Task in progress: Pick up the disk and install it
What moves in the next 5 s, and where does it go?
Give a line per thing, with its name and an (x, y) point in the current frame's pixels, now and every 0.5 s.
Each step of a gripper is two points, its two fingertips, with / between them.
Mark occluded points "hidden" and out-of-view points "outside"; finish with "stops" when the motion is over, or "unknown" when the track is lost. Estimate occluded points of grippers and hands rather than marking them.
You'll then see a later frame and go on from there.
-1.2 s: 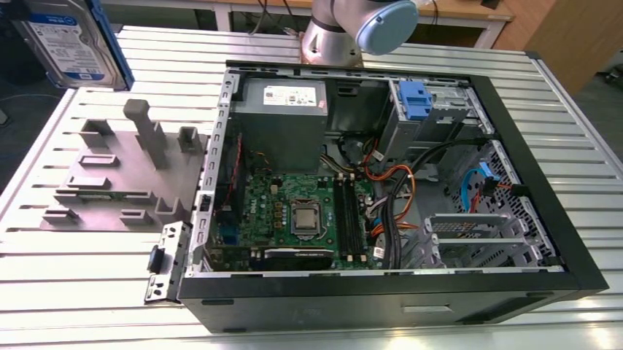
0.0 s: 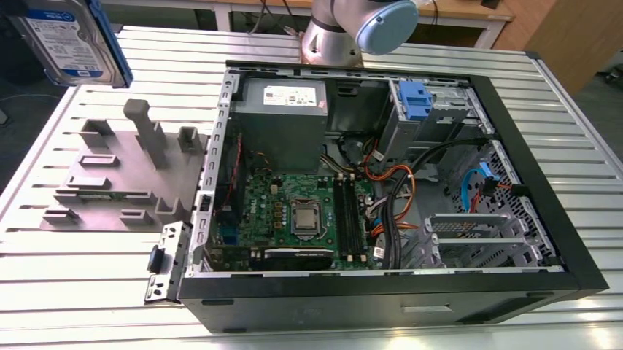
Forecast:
gripper: (32, 1)/(21, 13) outside/(20, 12) outside/(19, 10) outside/(18, 9) outside/(18, 8) outside/(17, 7) outside/(15, 4) stops

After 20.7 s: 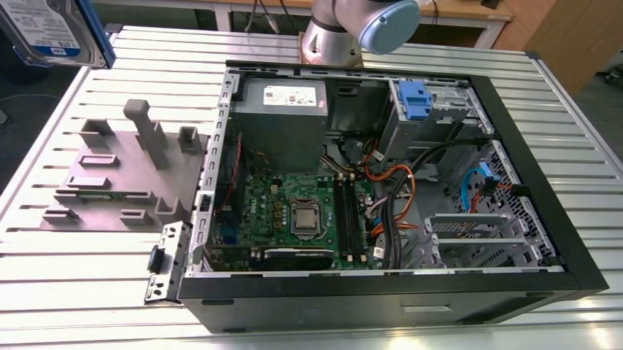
hard disk in blue caddy: (47, 15) (45, 13) (44, 11) (42, 9) (41, 8) (39, 10) (38, 10) (36, 8) stops

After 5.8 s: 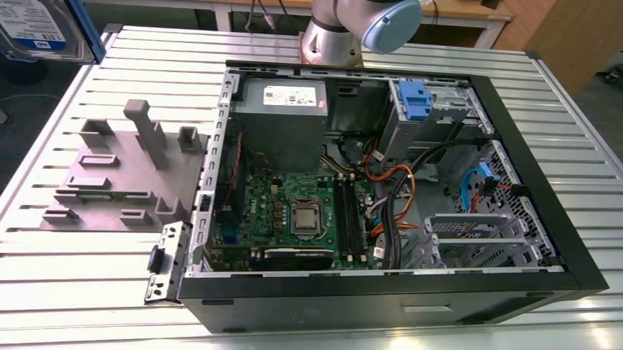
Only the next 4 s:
hard disk in blue caddy: (34, 8) (38, 8) (42, 8) (45, 8) (49, 8) (52, 8) stops

